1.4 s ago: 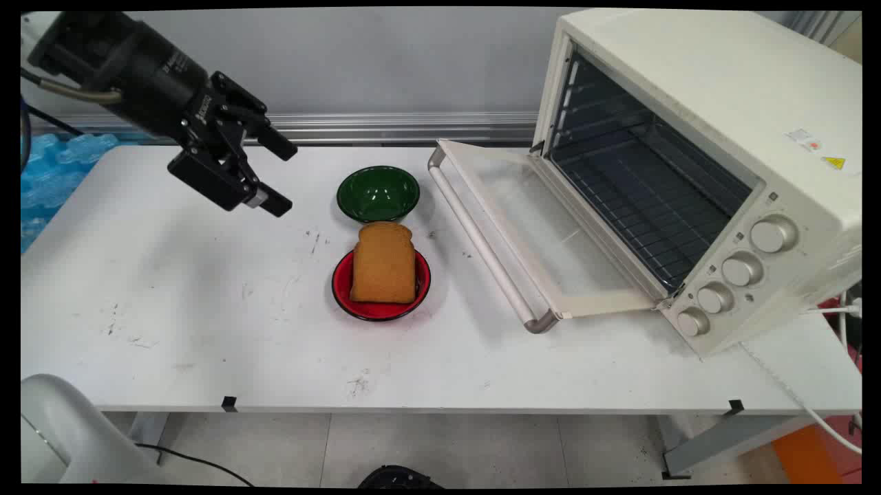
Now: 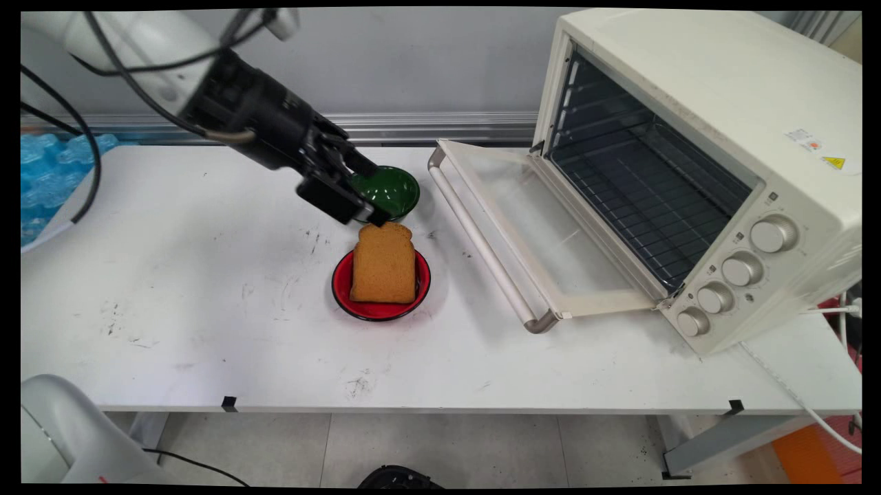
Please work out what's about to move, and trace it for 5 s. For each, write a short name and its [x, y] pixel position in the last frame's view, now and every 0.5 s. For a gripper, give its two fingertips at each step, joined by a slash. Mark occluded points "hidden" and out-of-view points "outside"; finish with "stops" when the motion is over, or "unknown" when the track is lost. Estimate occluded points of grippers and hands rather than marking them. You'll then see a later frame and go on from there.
toaster oven glass door: [538, 231] [538, 231] [538, 231] [538, 231] [538, 231] [539, 231] [542, 229] [548, 225] [563, 213] [585, 193] [597, 182]
black robot gripper: [385, 220]/[373, 172] [411, 239]/[398, 192] [437, 258]/[422, 212] [457, 269]/[441, 225] [469, 271]/[455, 234] [477, 266]/[470, 249] [483, 260]/[477, 248] [491, 252]/[487, 244] [508, 232]/[504, 224] [537, 200]/[534, 191] [555, 180]/[552, 172]

